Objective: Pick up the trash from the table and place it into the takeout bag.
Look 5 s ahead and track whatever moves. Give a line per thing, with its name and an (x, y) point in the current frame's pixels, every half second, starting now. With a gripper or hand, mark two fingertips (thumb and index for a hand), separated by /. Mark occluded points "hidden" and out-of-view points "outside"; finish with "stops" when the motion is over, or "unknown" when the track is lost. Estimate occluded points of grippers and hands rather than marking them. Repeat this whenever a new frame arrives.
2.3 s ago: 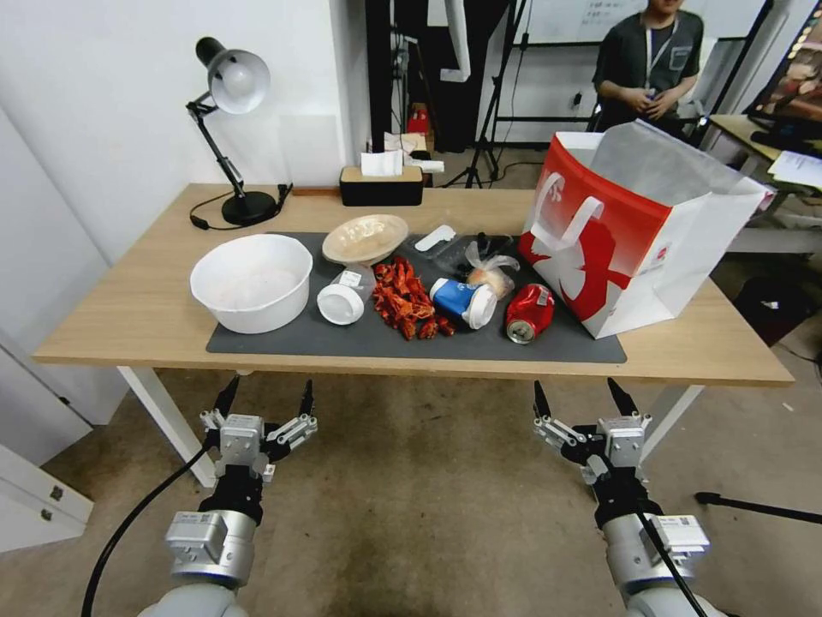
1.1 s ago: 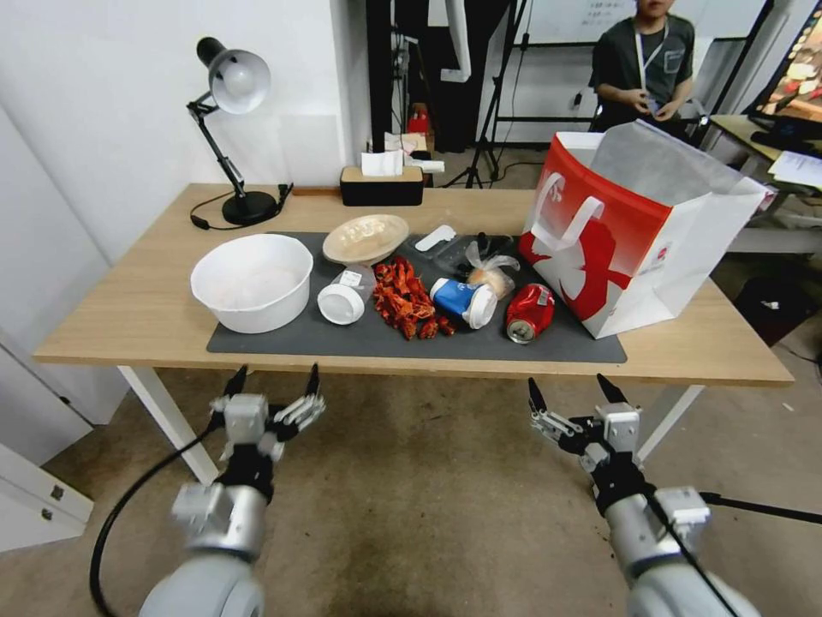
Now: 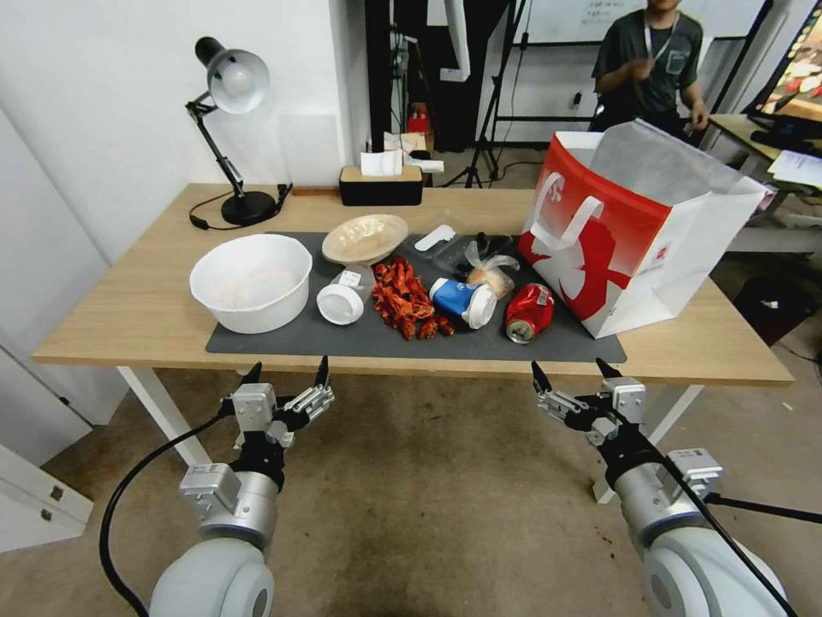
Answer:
crushed red soda can: (529, 312) (529, 312) (529, 312) (529, 312) (529, 312) (529, 312) (526, 313) (530, 310) (548, 266) (610, 166) (664, 135)
hand on the left: (652, 60)/(652, 67) (637, 38)/(641, 42) (633, 33)/(637, 37) stops
robot's left gripper: (262, 364)/(325, 358) (265, 364)/(328, 359) (265, 363)/(327, 358) (256, 363)/(318, 357) (252, 374)/(315, 368) (248, 375)/(312, 369) (247, 372)/(311, 367) stops
robot's right gripper: (597, 360)/(535, 364) (603, 351)/(541, 351) (589, 324)/(542, 307) (569, 320)/(529, 296) (552, 325)/(514, 299) (541, 324)/(506, 298) (530, 323)/(511, 308) (525, 319)/(520, 315) (540, 275)/(540, 275) (655, 118)/(655, 118) (673, 120)/(659, 118)

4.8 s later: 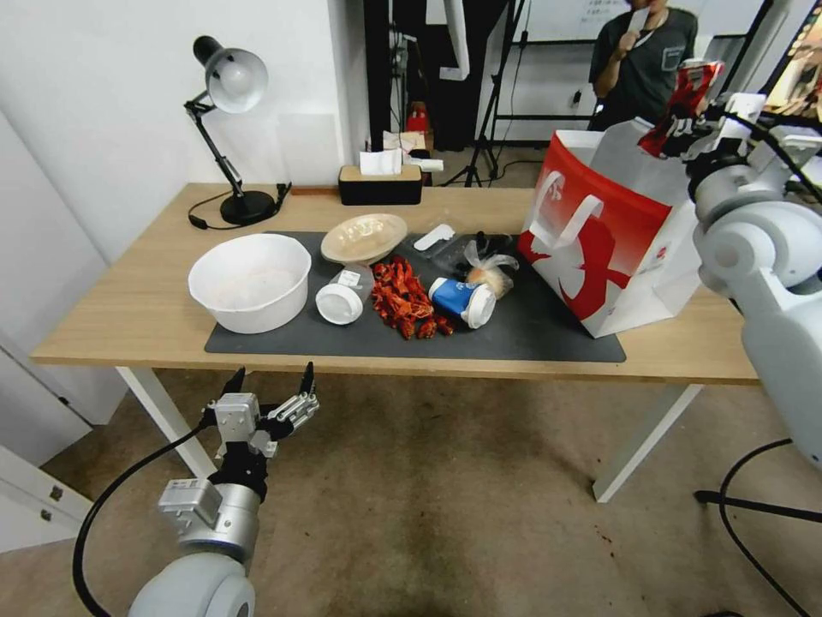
crushed red soda can: (679, 109) (641, 174) hidden hidden hidden hidden hidden hidden hidden hidden hidden
hand on the left: (632, 33)/(637, 36) (632, 33)/(637, 36) (637, 35)/(643, 39) (647, 61)/(651, 66) (656, 87)/(659, 94) (646, 93)/(647, 100) stops
hand on the right: (695, 112)/(703, 120) (695, 112)/(703, 120) (695, 112)/(703, 120) (695, 112)/(702, 120) (696, 112)/(701, 121) (694, 118)/(699, 127) (693, 122)/(698, 131) stops
robot's right gripper: (681, 104)/(681, 104) (678, 133)/(643, 130) (694, 139)/(628, 134) (625, 181)/(566, 190) (611, 316)/(550, 324) (612, 391)/(553, 392) (608, 390)/(550, 391) (601, 379)/(542, 382) (560, 314)/(503, 324) (510, 272)/(461, 288) (504, 278)/(458, 296)

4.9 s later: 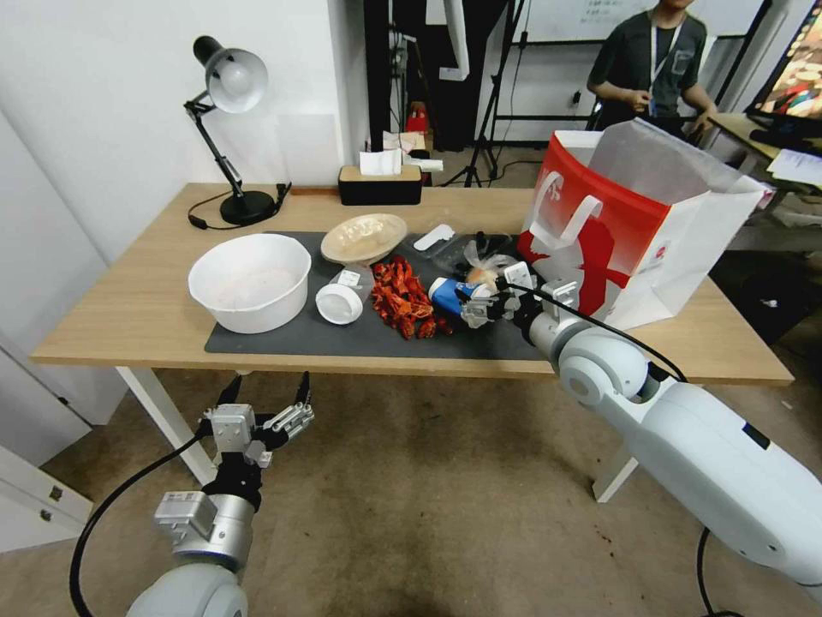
blue paper cup with white lid: (462, 301) (461, 299) (462, 298) (462, 297) (461, 296) (464, 289) (494, 226) (589, 108) (642, 117) hidden hidden
hand on the left: (649, 93)/(650, 100) (647, 94)/(649, 102) (642, 93)/(642, 101) (636, 92)/(635, 100) (631, 90)/(628, 98) (624, 92)/(622, 100) stops
robot's right gripper: (503, 273)/(456, 291) (506, 287)/(460, 302) (500, 294)/(455, 307) (500, 293)/(455, 306) (488, 299)/(453, 309) (492, 298)/(460, 305) (513, 237)/(477, 245) (647, 106)/(594, 114) (695, 128)/(635, 133) (690, 142)/(617, 146) (675, 120)/(602, 118)

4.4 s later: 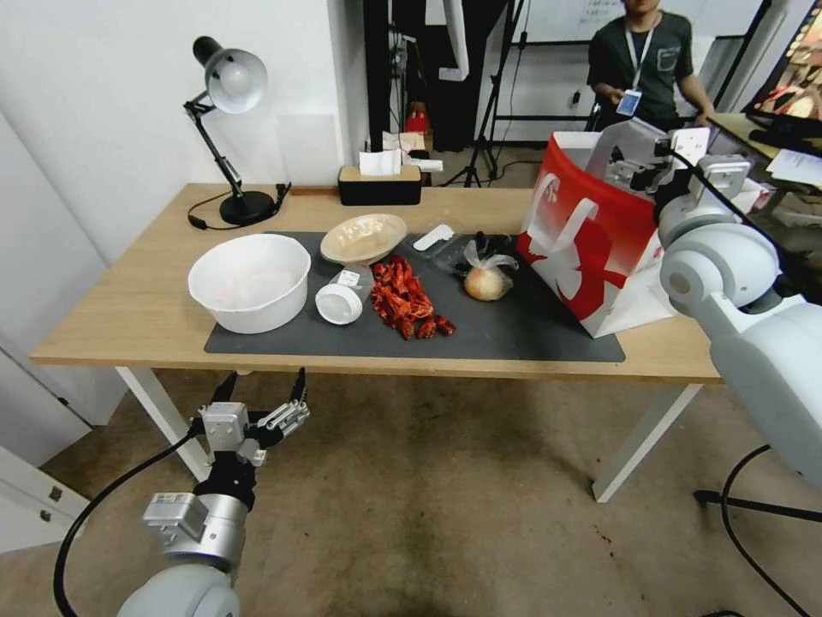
robot's right gripper: (693, 141)/(619, 145) (680, 125)/(607, 125) (651, 258)/(584, 256) (631, 378)/(569, 372) (603, 394)/(545, 391) (597, 389)/(539, 388) (563, 329)/(507, 334) (535, 269)/(482, 273) (520, 264)/(470, 265) (517, 272)/(469, 273) (507, 281)/(469, 281)

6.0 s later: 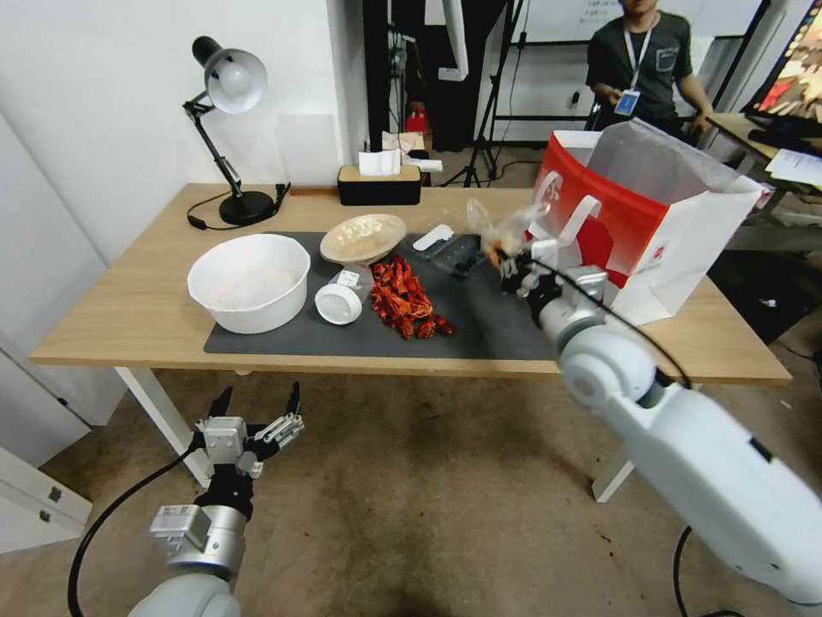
bun in clear plastic bag: (505, 242) (578, 99) (627, 102) hidden hidden hidden hidden hidden hidden hidden hidden
hand on the right: (694, 122)/(695, 131) (694, 122)/(695, 131) (694, 122)/(695, 131) (694, 122)/(695, 131) (694, 122)/(695, 131) (694, 122)/(695, 131) (693, 122)/(694, 131) (693, 122)/(695, 131) (692, 118)/(699, 127) (669, 6)/(670, 0) (667, 5)/(668, 0)
robot's left gripper: (233, 387)/(297, 384) (231, 385)/(295, 382) (229, 383)/(293, 379) (232, 383)/(296, 380) (229, 383)/(294, 380) (235, 384)/(299, 381) (242, 387)/(304, 385) (246, 388)/(307, 387) (243, 387)/(305, 386) (236, 359)/(299, 360) (238, 301)/(296, 300)
robot's right gripper: (505, 233)/(502, 234) (585, 107)/(581, 107) (639, 113)/(620, 112) (665, 116)/(608, 112) (664, 123)/(596, 118) (627, 189)/(563, 186) (628, 324)/(566, 319) (627, 370)/(567, 366) (610, 377)/(551, 374) (598, 381)/(540, 378) (588, 376)/(530, 375)

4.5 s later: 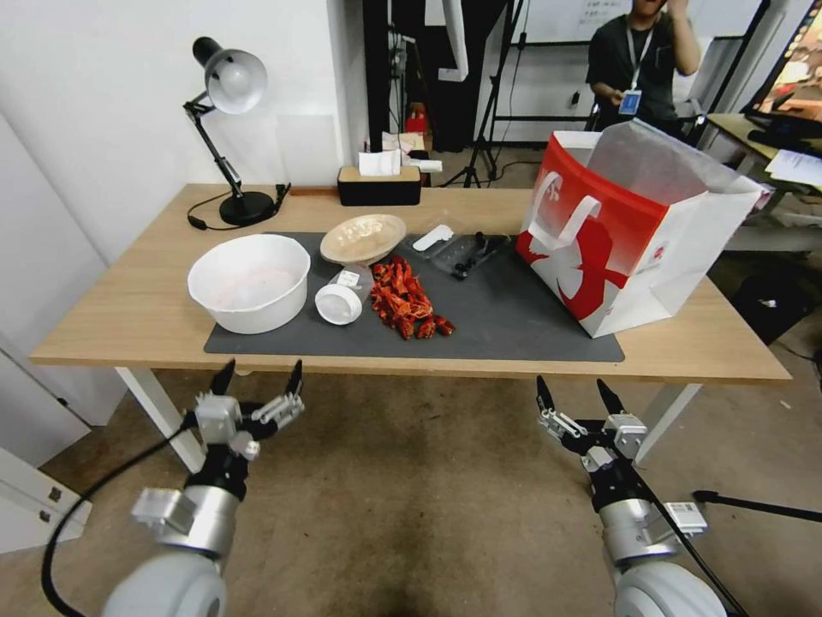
robot's left gripper: (236, 359)/(299, 360) (238, 301)/(296, 300) (279, 298)/(326, 290) (305, 311)/(350, 302) (316, 307)/(356, 285) (327, 312)/(366, 286) (330, 315)/(370, 289) (321, 314)/(362, 289) (316, 308)/(358, 285) (315, 311)/(357, 290) (321, 312)/(352, 295)
robot's right gripper: (598, 381)/(540, 378) (588, 376)/(530, 375) (566, 364)/(510, 365) (578, 371)/(520, 373) (579, 371)/(521, 373) (584, 371)/(525, 372) (584, 371)/(526, 372) (584, 375)/(526, 376) stops

